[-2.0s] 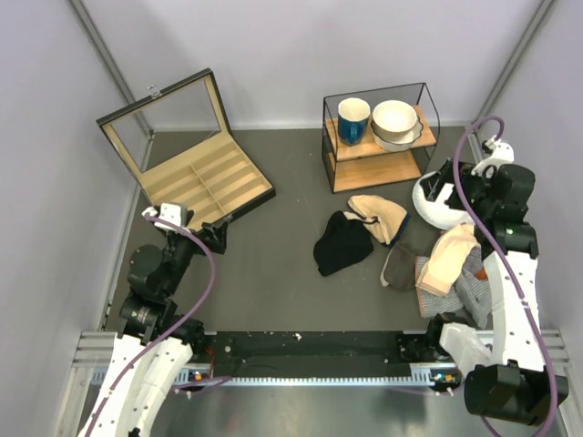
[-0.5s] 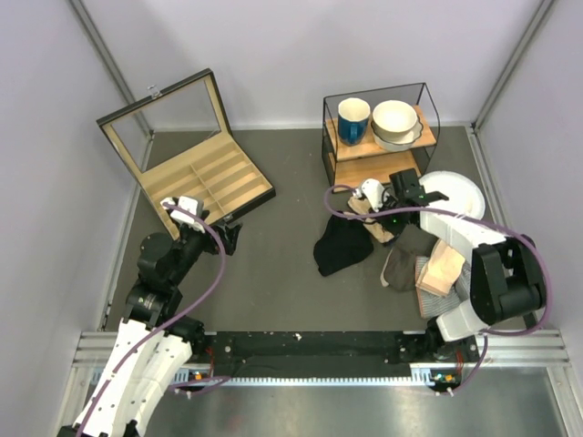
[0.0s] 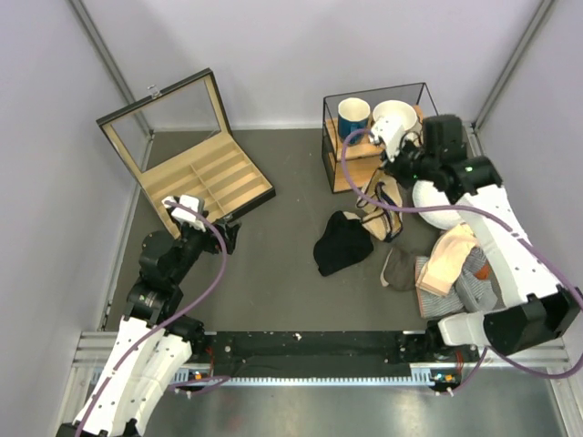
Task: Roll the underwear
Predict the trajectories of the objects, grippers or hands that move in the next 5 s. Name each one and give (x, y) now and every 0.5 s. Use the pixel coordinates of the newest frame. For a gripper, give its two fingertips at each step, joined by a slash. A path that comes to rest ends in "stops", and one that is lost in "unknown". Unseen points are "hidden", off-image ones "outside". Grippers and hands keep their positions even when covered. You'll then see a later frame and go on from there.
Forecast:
cream underwear with navy trim: (381, 207) (302, 233) (287, 254) (285, 245) (285, 245) (285, 245) (285, 245) (285, 245) (284, 245) (278, 242) (272, 240)
black garment: (343, 243) (343, 243) (343, 243) (343, 243) (350, 242) (369, 239) (379, 237) stops
robot's left gripper: (209, 212)/(239, 221) (193, 211)/(225, 217) (188, 211)/(220, 215) (193, 211)/(226, 217) (204, 212)/(235, 221) (234, 217)/(257, 231) (293, 247)/(307, 255) (300, 244)/(313, 251) (303, 249)/(304, 249) (292, 243)/(292, 243) (228, 218)/(241, 217)
robot's right gripper: (385, 172)/(385, 172) (311, 208)/(311, 208) (287, 208)/(287, 208) (321, 221)/(331, 195) (358, 241)/(363, 233) (399, 236)/(410, 222) (358, 238)/(369, 220) (356, 239)/(367, 221) (357, 239)/(367, 222) (357, 243)/(367, 225) (339, 272)/(340, 249)

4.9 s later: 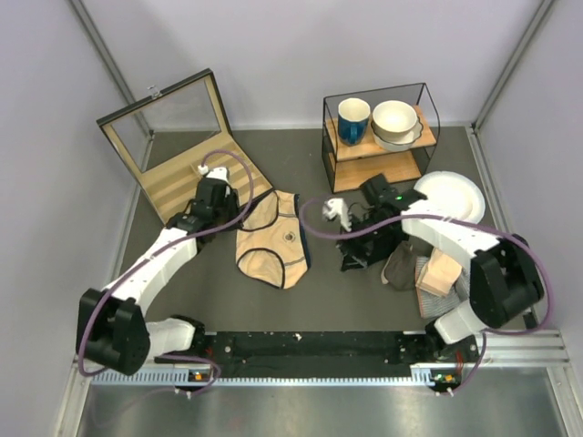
cream underwear with navy trim: (272, 240) (272, 240) (272, 240) (292, 259) (299, 266) (302, 267) (302, 265) (302, 261) (302, 266) (306, 274) (310, 280)
robot's left gripper: (230, 219)/(241, 218) (192, 202)/(215, 203) (189, 218)/(213, 219) (193, 217)/(216, 218) (207, 218)/(231, 222) (207, 218)/(231, 222) (208, 218)/(232, 222) (207, 218)/(231, 222) (207, 218)/(231, 222) (207, 218)/(230, 222) (219, 220)/(244, 227)
robot's right gripper: (341, 269)/(342, 247) (304, 286)/(296, 264) (294, 284)/(292, 278) (322, 288)/(321, 286) (330, 254)/(328, 238) (303, 219)/(305, 206) (308, 218)/(308, 218) (303, 207)/(303, 207) (309, 219)/(309, 219) (327, 245)/(327, 245) (332, 262)/(332, 262)

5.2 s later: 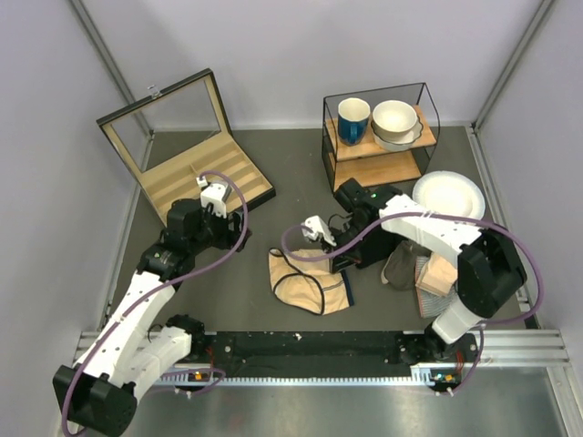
cream underwear with navy trim: (311, 280) (315, 289) (316, 292) (317, 294) (317, 294) (317, 294) (317, 294) (316, 280) (315, 269) stops
robot's left gripper: (227, 224)/(250, 231) (228, 225)/(251, 232) (229, 225)/(252, 233) (253, 244)/(269, 244) (275, 256)/(286, 255) (282, 263)/(289, 262) (285, 268)/(285, 268) (276, 255)/(276, 255) (269, 255)/(273, 255) (233, 225)/(257, 225) (230, 225)/(254, 226)
robot's right gripper: (331, 272)/(331, 272) (339, 291)/(339, 291) (340, 310)/(340, 310) (346, 319)/(342, 311) (344, 269)/(346, 260) (342, 275)/(345, 268) (341, 275)/(341, 275) (335, 249)/(335, 249) (337, 246)/(339, 243) (345, 268)/(341, 245) (337, 295)/(329, 276)

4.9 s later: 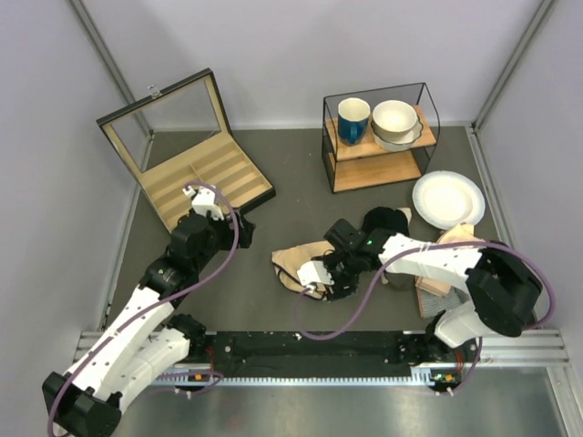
robot's left gripper: (228, 224)/(253, 224) (275, 236)/(281, 237) (317, 259)/(317, 259) (316, 269)/(316, 269) (296, 252)/(300, 252) (278, 258)/(285, 258) (289, 257)/(293, 258) (301, 260)/(301, 260) (312, 271)/(312, 271) (298, 265)/(299, 265) (272, 252)/(286, 253)
robot's right gripper: (337, 295)/(328, 275) (335, 293)/(334, 290) (337, 286)/(337, 285) (333, 264)/(333, 263) (325, 256)/(325, 253) (327, 253)/(329, 243) (329, 238)/(333, 230) (328, 238)/(328, 238) (332, 257)/(332, 257) (330, 251)/(331, 247) (328, 251)/(332, 243)

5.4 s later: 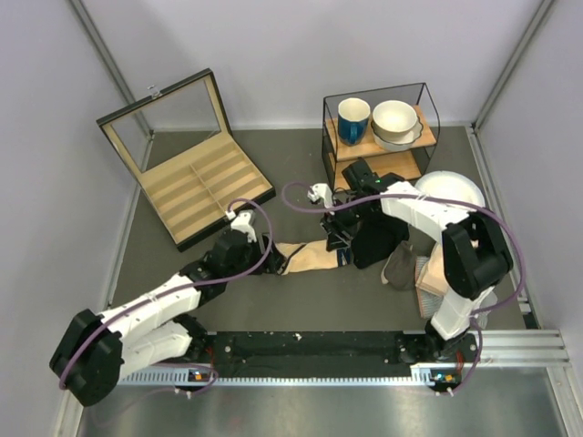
cream underwear with navy trim: (312, 256) (311, 254) (311, 249) (309, 244) (309, 245) (310, 260) stops
robot's left gripper: (265, 259)/(284, 258) (275, 269)/(290, 269) (276, 255)/(281, 255) (264, 241)/(279, 241) (245, 223)/(264, 224) (255, 233)/(270, 244) (244, 226)/(259, 240) (214, 218)/(238, 229) (302, 274)/(310, 298) (316, 280)/(322, 302) (320, 287)/(320, 287)
robot's right gripper: (327, 249)/(329, 237) (330, 255)/(330, 240) (336, 266)/(331, 247) (345, 269)/(330, 250) (341, 260)/(336, 256) (336, 284)/(335, 284) (328, 289)/(328, 289) stops

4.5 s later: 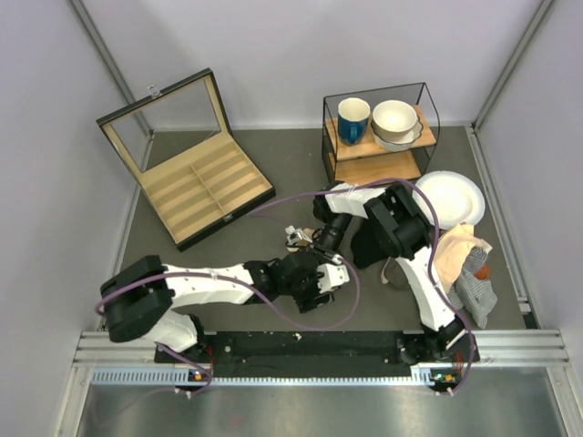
robot's left gripper: (316, 280)/(321, 302) (320, 286)/(320, 287) (317, 284)/(317, 284) (312, 279)/(312, 279) (310, 277)/(310, 277) (299, 274)/(304, 273) (279, 265)/(286, 270) (310, 288)/(314, 302) (320, 279)/(324, 294) (321, 282)/(321, 282) (322, 275)/(322, 275)
robot's right gripper: (326, 287)/(326, 286) (326, 287)/(326, 286) (338, 261)/(337, 256) (347, 271)/(343, 261) (322, 285)/(313, 270) (320, 277)/(317, 271) (331, 282)/(330, 280) (333, 284)/(332, 284) (333, 284)/(333, 283) (338, 277)/(337, 273) (355, 264)/(351, 251)

